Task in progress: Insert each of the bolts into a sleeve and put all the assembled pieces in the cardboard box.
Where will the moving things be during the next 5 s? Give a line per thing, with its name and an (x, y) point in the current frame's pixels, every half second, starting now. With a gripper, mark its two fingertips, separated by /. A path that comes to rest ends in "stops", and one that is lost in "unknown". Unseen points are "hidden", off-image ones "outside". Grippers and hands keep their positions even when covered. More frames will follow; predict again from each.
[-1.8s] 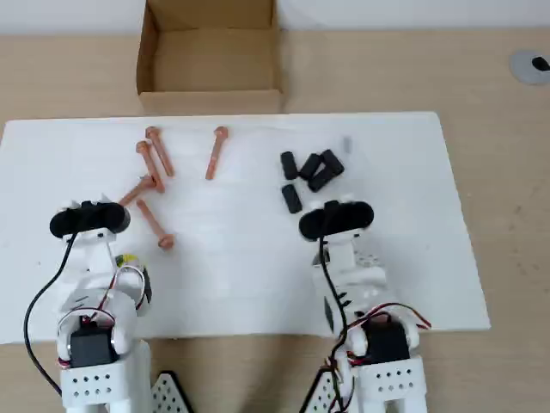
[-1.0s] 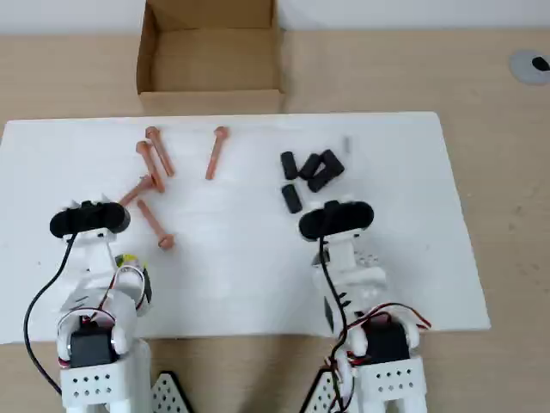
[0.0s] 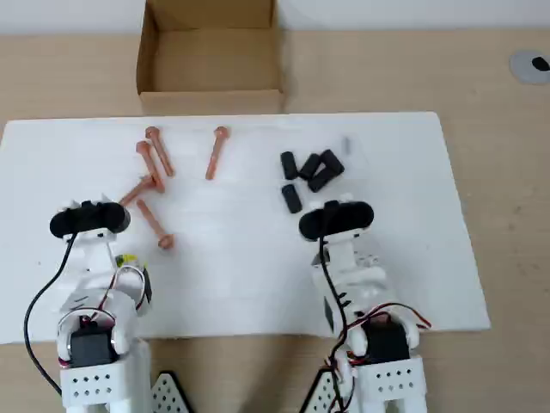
left gripper: (115, 256)/(122, 255) (115, 258)/(122, 256) (112, 249)/(119, 248) (96, 223)/(105, 221) (100, 187)/(108, 185) (105, 171)/(121, 175) (114, 176)/(132, 184) (123, 180)/(143, 193) (130, 184)/(148, 198) (136, 187)/(149, 199) (141, 191)/(150, 200)
right gripper: (319, 255)/(327, 252) (319, 256)/(327, 253) (320, 256)/(328, 254) (327, 247)/(335, 244) (336, 188)/(345, 186) (321, 172)/(329, 169) stops

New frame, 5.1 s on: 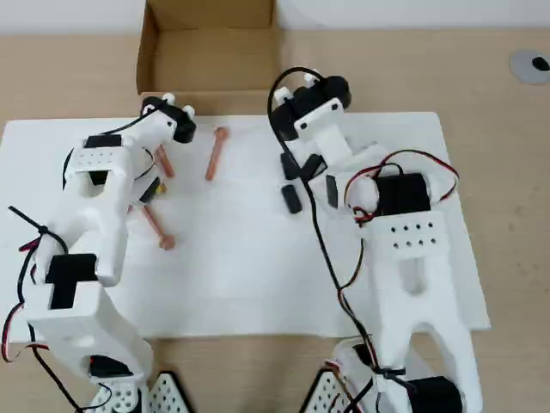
orange bolt: (140, 201) hidden hidden hidden (87, 219) stops
black sleeve: (292, 199) (292, 199) (292, 199) (292, 199) (292, 199) (292, 199) (290, 200) (288, 201) (285, 202) (282, 203) (280, 208)
left gripper: (142, 192)/(150, 200) (120, 197)/(130, 201) (98, 201)/(109, 202) (82, 206)/(95, 203) (76, 210)/(90, 206) stops
right gripper: (319, 174)/(327, 169) (303, 175)/(317, 169) (288, 177)/(306, 169) (280, 181)/(302, 171) (283, 187)/(307, 177) (284, 193)/(309, 184) (275, 200)/(301, 189) (271, 203)/(296, 192) (271, 203)/(293, 194) (272, 204)/(290, 196) (271, 207)/(288, 200)

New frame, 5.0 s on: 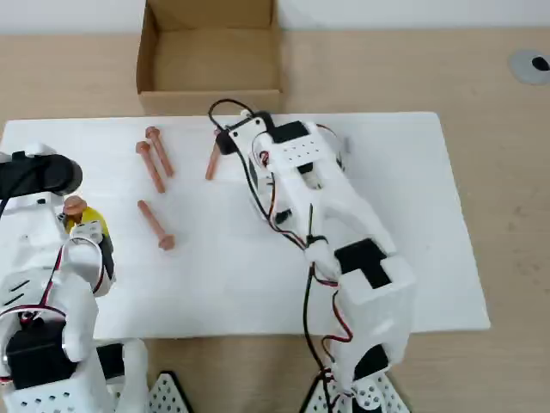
orange bolt: (87, 219) (87, 219) (88, 223) (90, 197) (107, 160) (129, 143) (145, 152) (168, 176) (187, 188) (199, 187) (210, 186)
black sleeve: (280, 208) hidden hidden hidden (266, 171) (244, 184) (230, 195) stops
left gripper: (73, 212)/(88, 207) (73, 212)/(88, 207) (73, 216)/(88, 212) (72, 188)/(88, 183) (83, 151)/(101, 143) (104, 134)/(123, 125) (119, 144)/(140, 135) (146, 167)/(168, 164) (169, 178)/(190, 178) (181, 176)/(203, 179) (194, 174)/(215, 180)
right gripper: (271, 207)/(288, 200) (271, 182)/(288, 175) (272, 209)/(289, 202) (267, 213)/(283, 203) (261, 194)/(278, 182) (236, 192)/(255, 176) (221, 203)/(240, 188) stops

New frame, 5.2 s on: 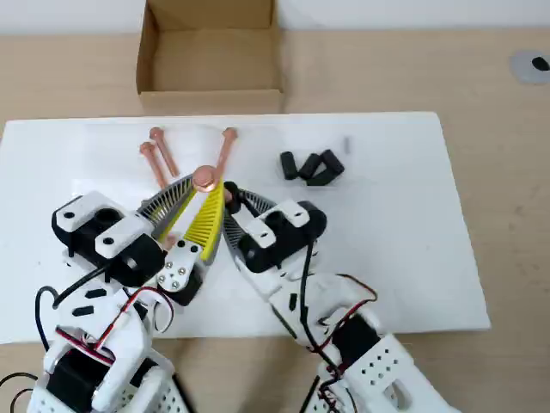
orange bolt: (215, 186) (220, 180) (222, 180) (220, 182) (217, 183) (202, 163) (187, 142) stops
left gripper: (198, 174)/(220, 180) (203, 169)/(225, 176) (205, 169)/(227, 179) (203, 170)/(232, 179) (199, 170)/(237, 179) (193, 171)/(231, 181) (187, 172)/(225, 183) (161, 173)/(193, 178) (134, 174)/(161, 173) (131, 165)/(158, 159) (136, 164)/(162, 155)

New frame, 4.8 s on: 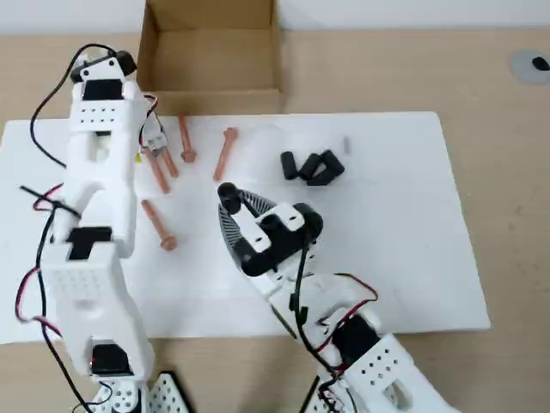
orange bolt: (155, 167) (153, 168) (152, 169) (148, 170) (151, 151) (157, 131) (174, 152) (195, 163) (199, 167) (206, 172) (222, 181)
left gripper: (132, 158)/(160, 150) (142, 172)/(166, 163) (141, 171)/(162, 162) (142, 168)/(157, 164) (144, 150)/(158, 148) (147, 130)/(163, 127) (160, 144)/(178, 140) (184, 156)/(204, 154) (187, 160)/(207, 159) (193, 165)/(213, 164) (211, 173)/(229, 175)

